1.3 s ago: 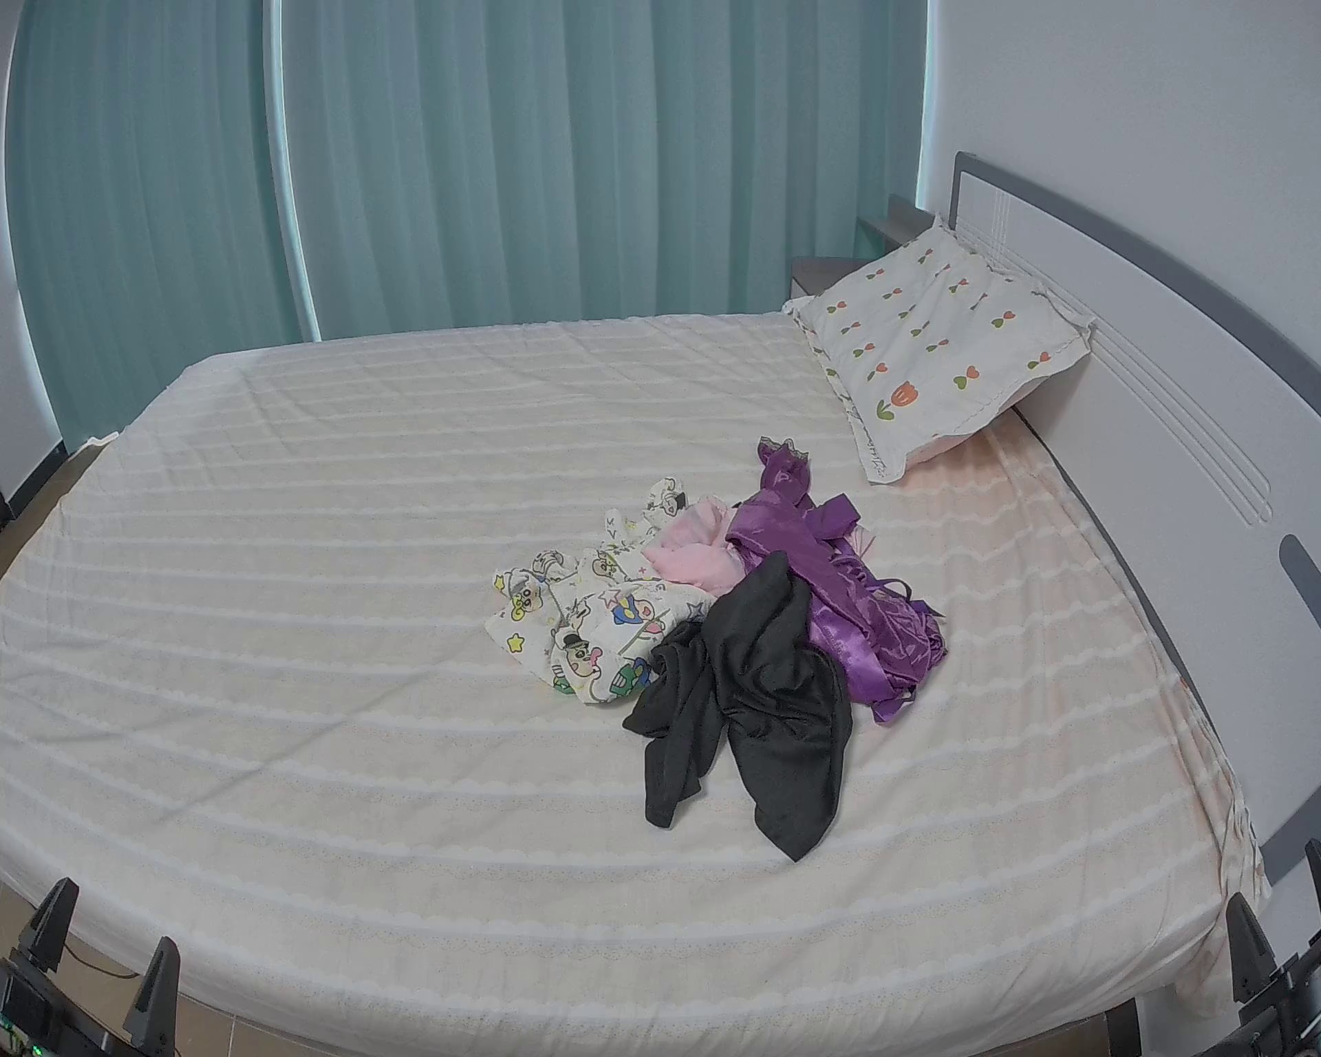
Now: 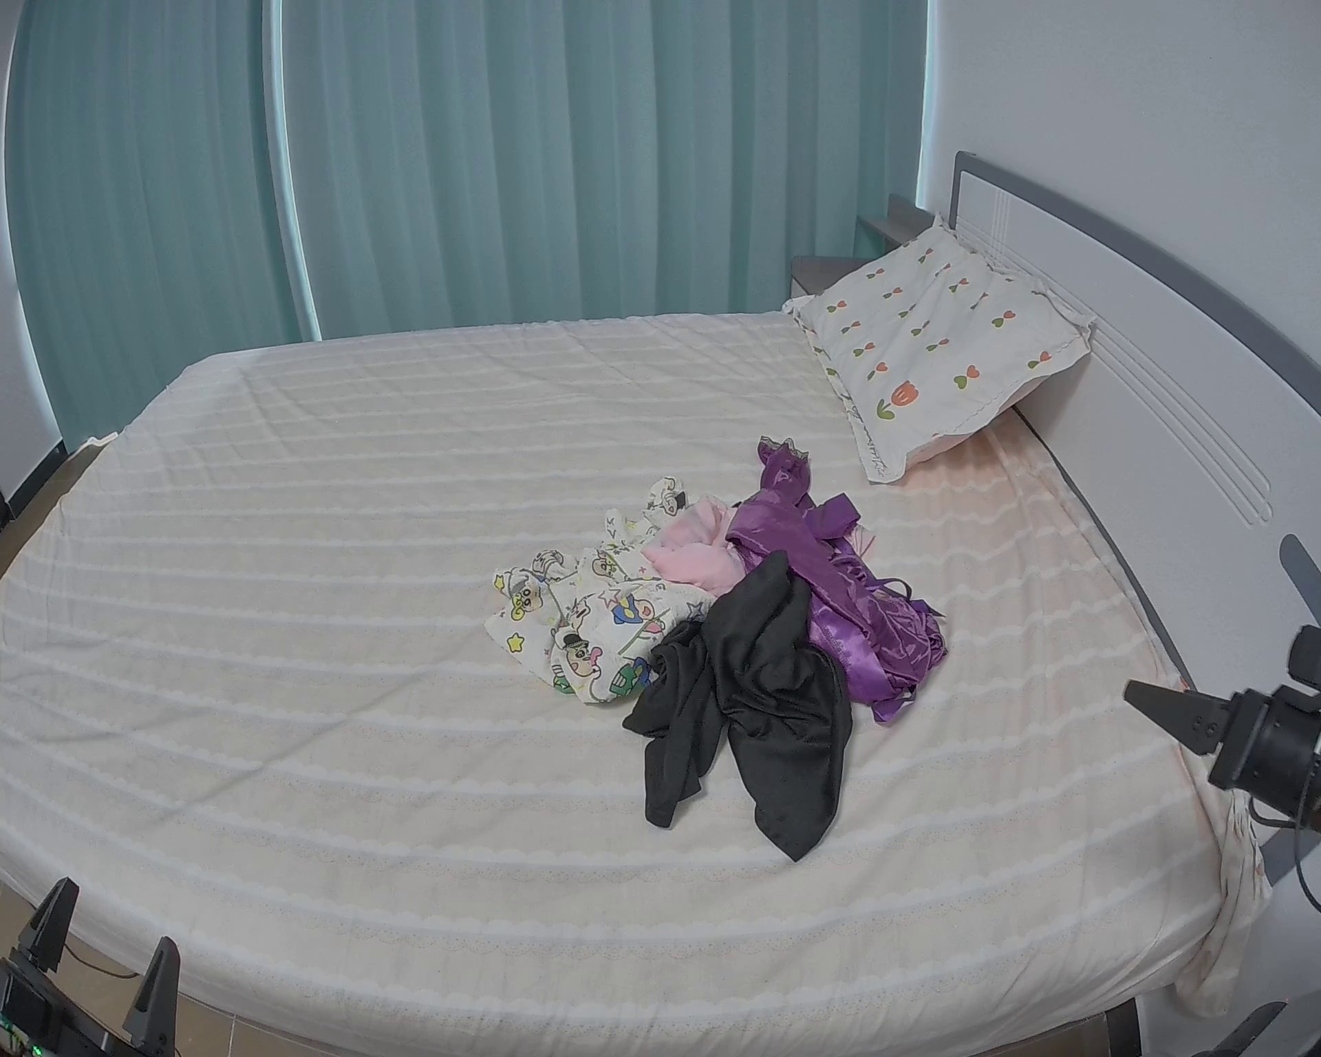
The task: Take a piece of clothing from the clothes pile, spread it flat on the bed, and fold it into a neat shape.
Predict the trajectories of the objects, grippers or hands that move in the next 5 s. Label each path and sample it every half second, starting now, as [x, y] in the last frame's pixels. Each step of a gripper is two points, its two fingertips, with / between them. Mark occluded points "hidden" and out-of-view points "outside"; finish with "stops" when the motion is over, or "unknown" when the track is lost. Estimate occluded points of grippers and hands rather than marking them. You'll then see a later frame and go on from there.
black T-shirt: [755, 696] [755, 696] [755, 696] [755, 696] [755, 696] [753, 695] [757, 707] [786, 737] [797, 743] stops
robot's left gripper: [72, 883]/[166, 939] [72, 883]/[166, 939] [72, 883]/[166, 939] [72, 883]/[166, 939] [72, 883]/[166, 939] [72, 883]/[166, 939] [72, 883]/[166, 939] [72, 881]/[168, 940] [41, 819]/[128, 905] [203, 825]/[289, 921] [343, 817]/[434, 871]
robot's right gripper: [1133, 683]/[1186, 694] [981, 670]/[1047, 703] [867, 717]/[930, 755] [794, 736]/[863, 767] [759, 769]/[834, 790] [786, 785]/[791, 786] [817, 787]/[820, 788] [899, 837]/[902, 839] [931, 823]/[934, 825] stops

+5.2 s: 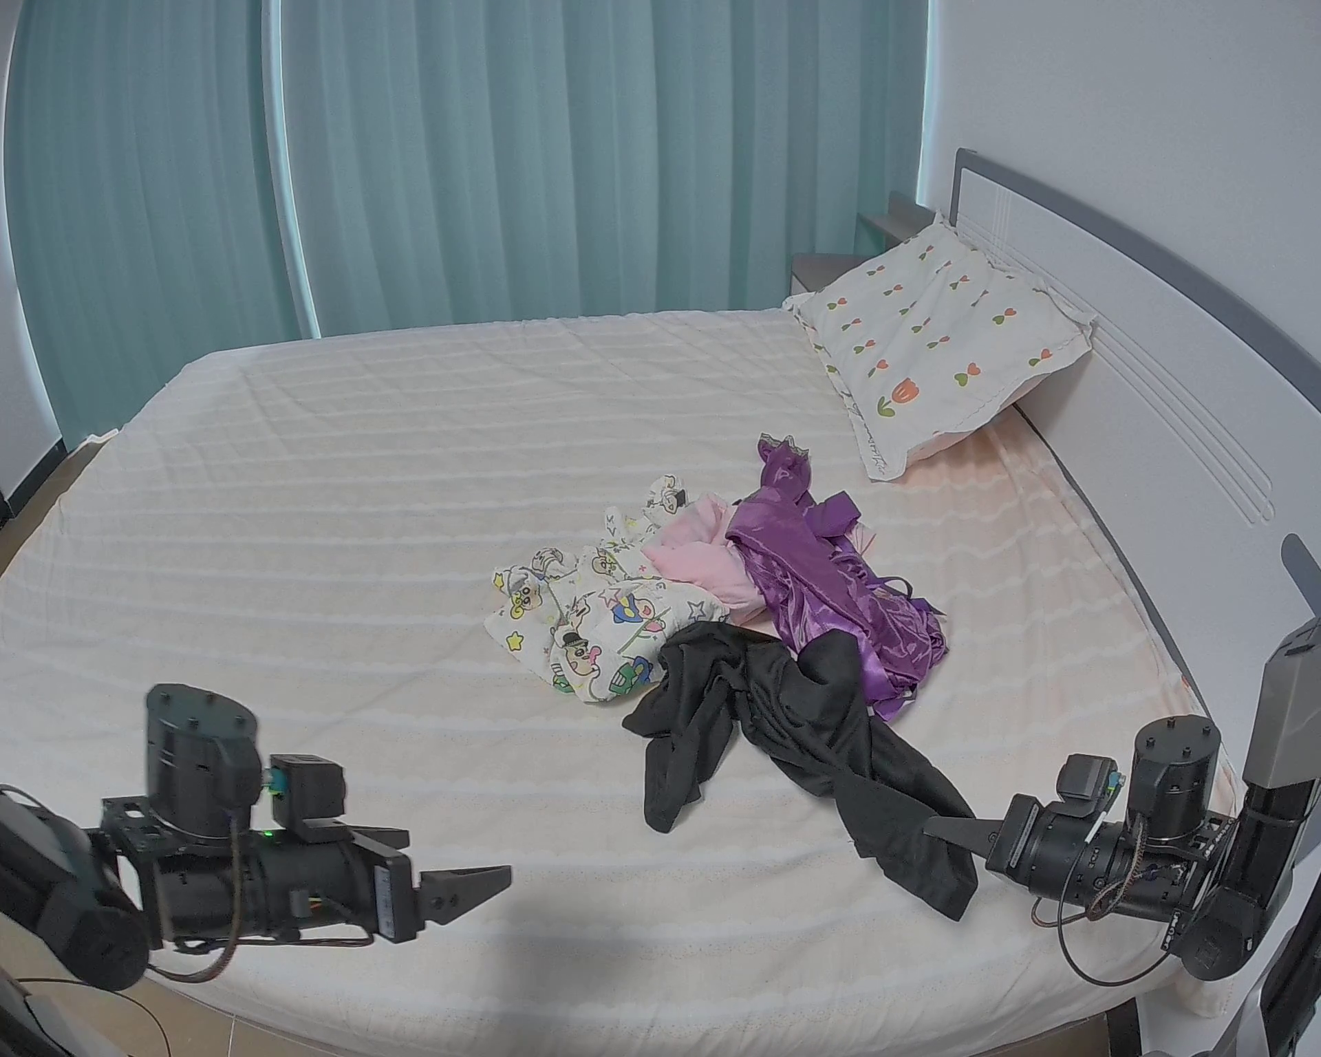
black T-shirt: [799, 743] [799, 743] [799, 743] [799, 743] [799, 743] [795, 719] [791, 689] [783, 677] [770, 692] [757, 706] [749, 710]
robot's left gripper: [401, 835]/[500, 871] [515, 826]/[623, 832] [578, 806]/[680, 803] [602, 791]/[698, 783] [629, 783]/[722, 775] [662, 792]/[667, 791] [621, 705]/[627, 703] [489, 543]/[495, 539] [483, 639]/[488, 635] [489, 654]/[494, 650] [489, 638]/[494, 634]
robot's right gripper: [932, 822]/[934, 824] [932, 824]/[935, 826] [931, 825]/[934, 827] [931, 826]/[933, 828] [929, 829]/[932, 831] [929, 829]/[932, 831] [923, 723]/[925, 725] [1013, 541]/[1013, 544] [984, 609]/[985, 612] stops

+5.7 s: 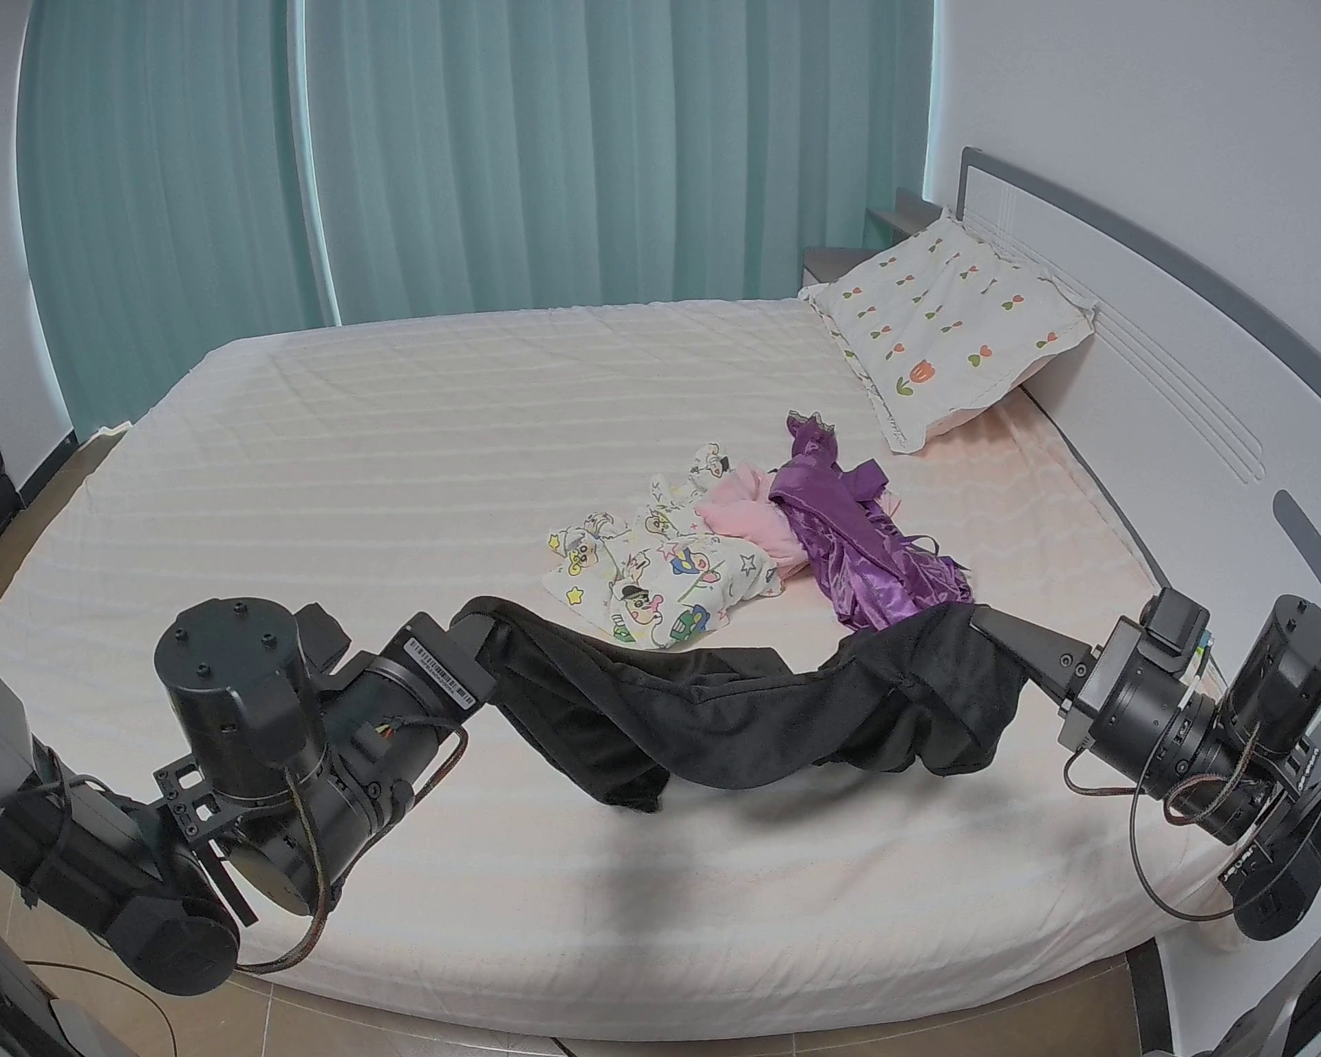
black T-shirt: [747, 706] [739, 735] [741, 739] [743, 742] [743, 743] [740, 735] [736, 726] [740, 704] [805, 668] [819, 667] [792, 686]
robot's left gripper: [479, 625]/[484, 620] [469, 607]/[473, 603] [462, 601]/[466, 597] [458, 600]/[463, 595] [458, 599]/[462, 594] [459, 605]/[464, 600] [463, 606]/[467, 601] [429, 567]/[434, 562] [366, 499]/[370, 493] [399, 543]/[403, 538] [424, 556]/[429, 551]
robot's right gripper: [981, 615]/[982, 618] [980, 609]/[981, 612] [979, 609]/[979, 611] [978, 609]/[978, 612] [980, 606]/[980, 609] [985, 607]/[985, 610] [994, 613]/[994, 616] [1067, 552]/[1065, 555] [1220, 298]/[1215, 304] [1158, 276]/[1157, 282] [1073, 335]/[1073, 341]

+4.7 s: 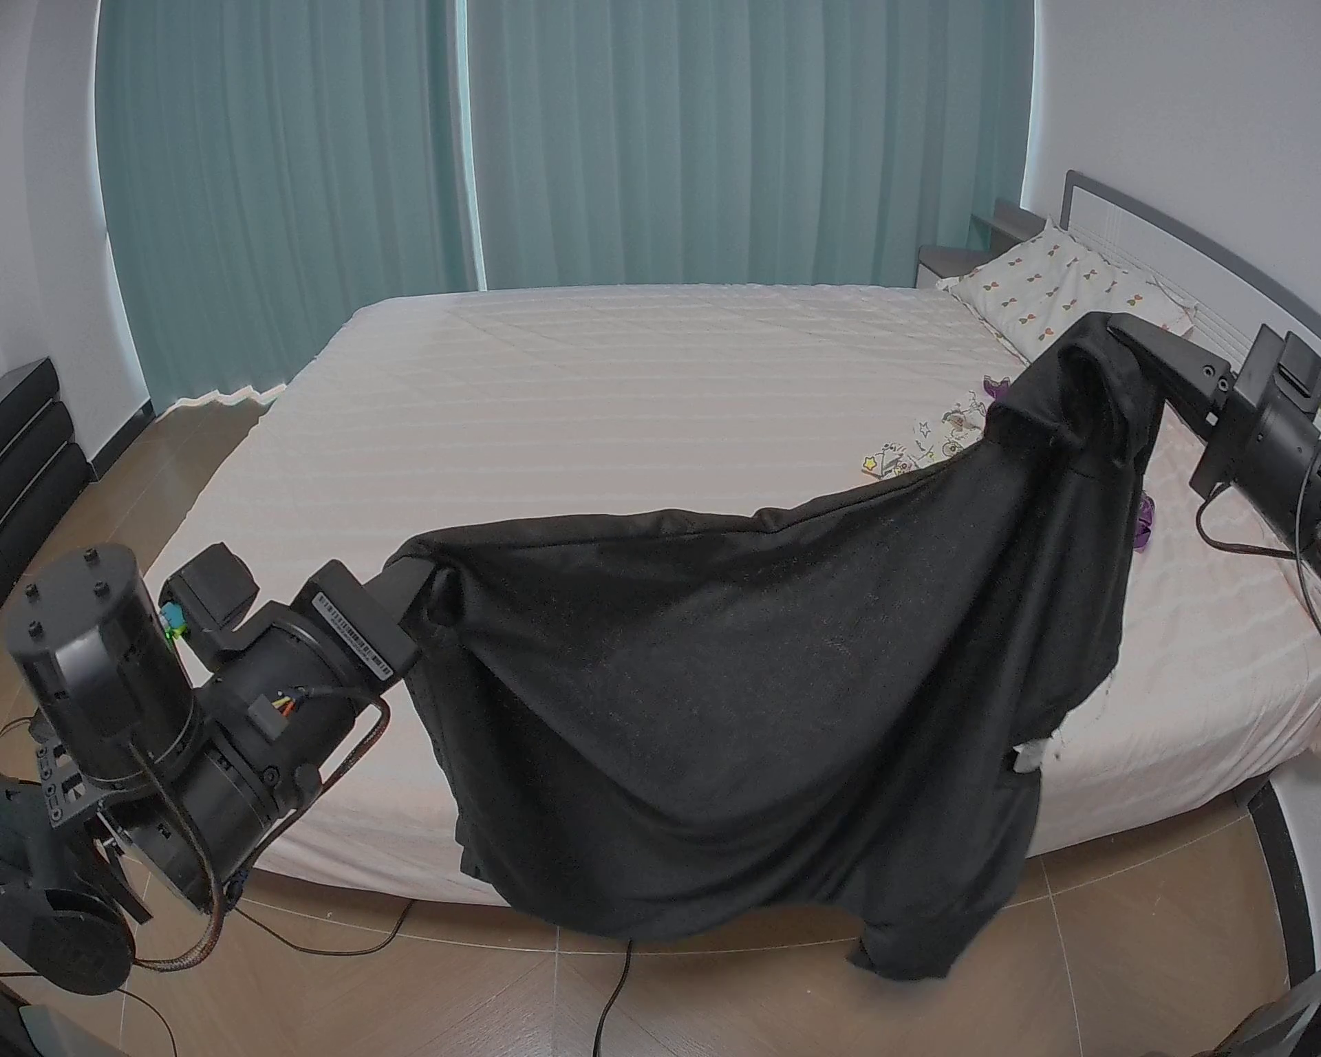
black T-shirt: [801, 677] [785, 693] [772, 723] [760, 776] [744, 822] [737, 843] [737, 846] [737, 846] [737, 846] [739, 818] [741, 794]
robot's left gripper: [419, 566]/[424, 561] [431, 526]/[436, 521] [460, 546]/[465, 542] [494, 588]/[499, 585] [448, 649]/[523, 596] [421, 683]/[496, 635] [419, 753]/[499, 705] [411, 835]/[489, 786] [409, 905]/[492, 866] [414, 938]/[501, 905] [429, 909]/[514, 871]
robot's right gripper: [1116, 318]/[1116, 324] [1054, 349]/[1054, 354] [1016, 331]/[1017, 336] [938, 417]/[940, 422] [897, 467]/[941, 528] [898, 566]/[955, 619] [933, 559]/[972, 632] [972, 624]/[1015, 693] [986, 702]/[1028, 766] [995, 730]/[1034, 793] [990, 733]/[1030, 795]

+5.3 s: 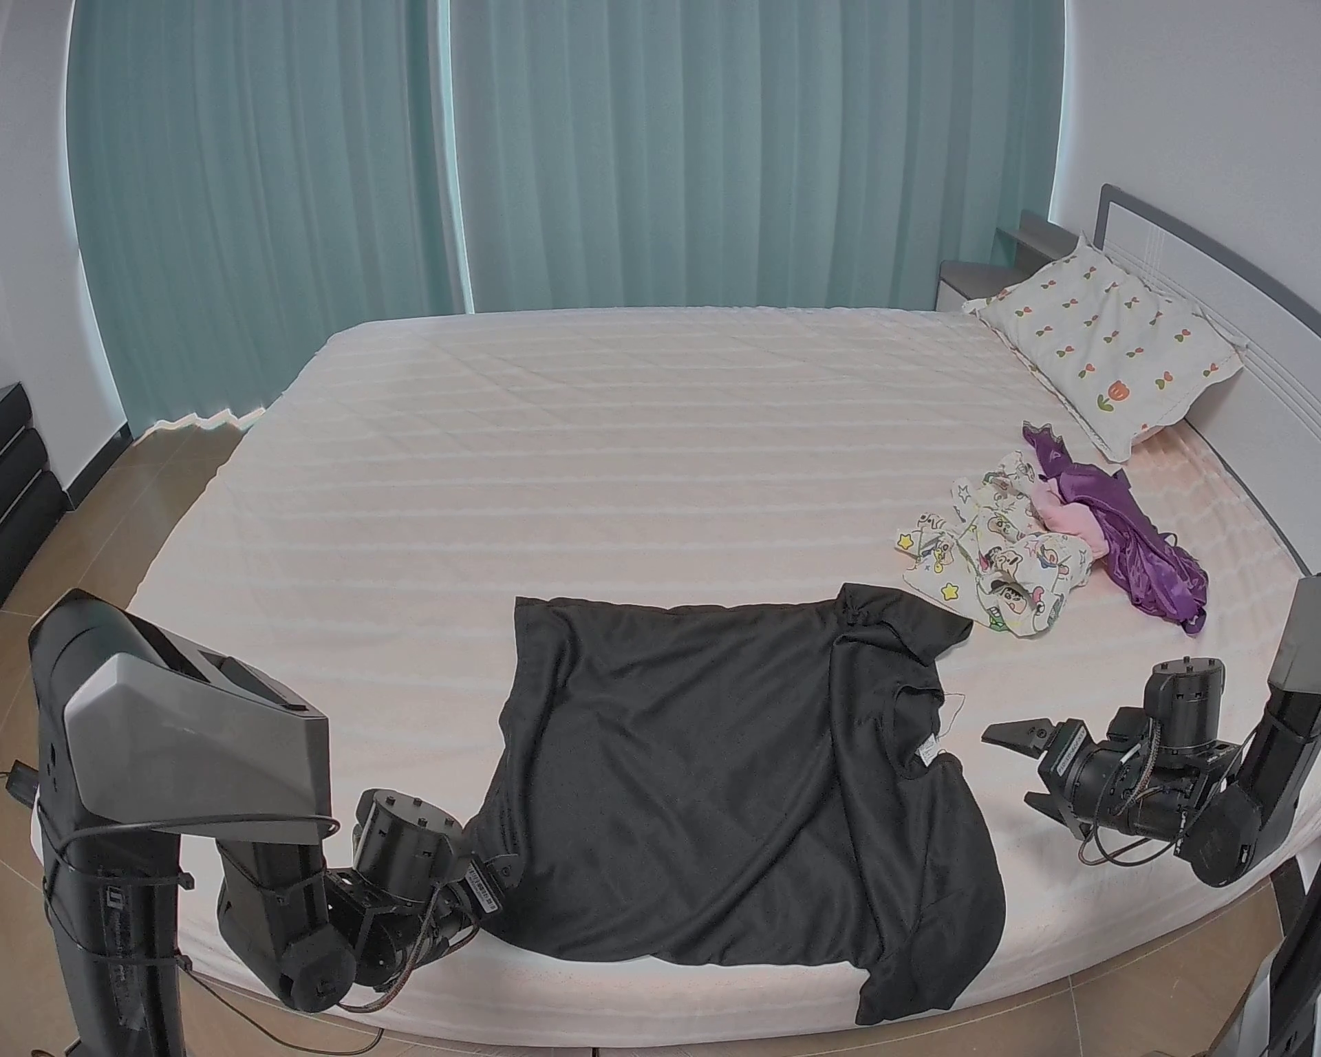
black T-shirt: [741, 789] [734, 794] [727, 799] [727, 799] [726, 821] [725, 842] [708, 859] [687, 875] stops
robot's left gripper: [429, 899]/[513, 861] [438, 913]/[442, 912] [408, 961]/[413, 961] [367, 956]/[459, 945] [356, 863]/[449, 832] [360, 841]/[448, 802] [370, 852]/[457, 811] [384, 862]/[472, 822] [389, 866]/[477, 826] stops
robot's right gripper: [988, 733]/[1028, 794] [988, 732]/[1027, 794] [987, 735]/[1027, 796] [987, 735]/[1027, 797] [988, 735]/[1028, 796] [988, 734]/[1028, 795] [981, 747]/[1023, 806] [942, 773]/[991, 820] [889, 785]/[945, 824] [919, 811]/[922, 812] [985, 771]/[988, 773]

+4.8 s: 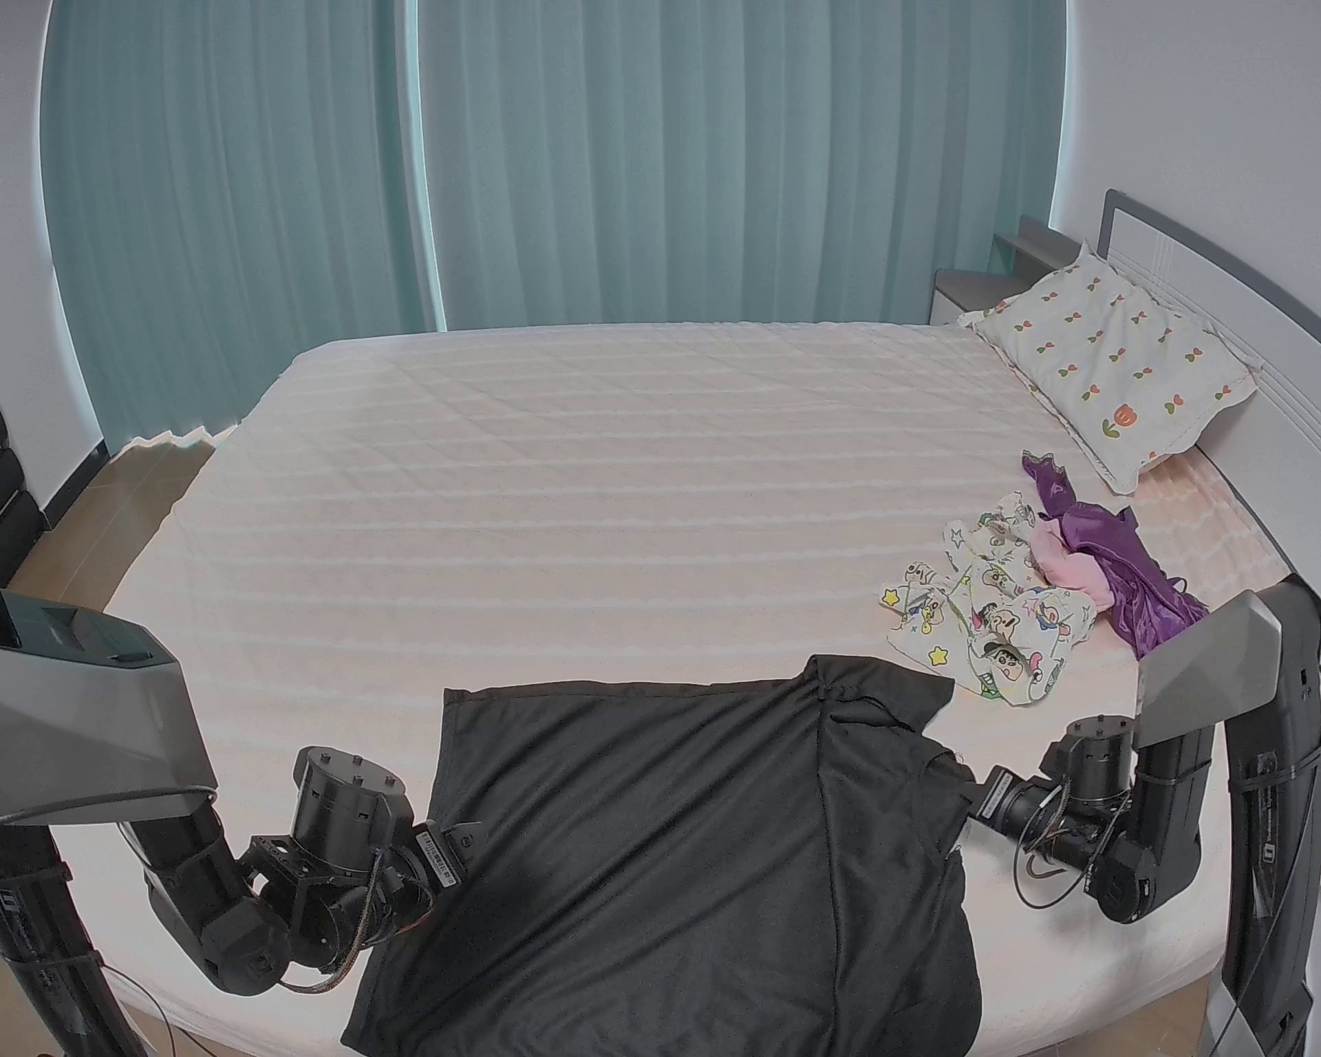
black T-shirt: [681, 886] [691, 882] [694, 880] [699, 879] [716, 878] [733, 878] [753, 884] [757, 886] [757, 886] [748, 881] [732, 871]
robot's left gripper: [390, 870]/[478, 831] [391, 871]/[479, 832] [390, 873]/[478, 833] [390, 870]/[477, 831] [391, 862]/[475, 818] [386, 862]/[468, 818] [410, 806]/[489, 754] [468, 728]/[546, 681] [482, 728]/[556, 692] [485, 695]/[489, 693] [426, 664]/[430, 662]
robot's right gripper: [967, 786]/[970, 788] [1003, 753]/[1006, 755] [1022, 735]/[1025, 737] [1013, 724]/[1053, 757] [1012, 743]/[1059, 783] [1011, 746]/[1058, 786] [1008, 746]/[1055, 785] [1007, 741]/[1053, 784] stops

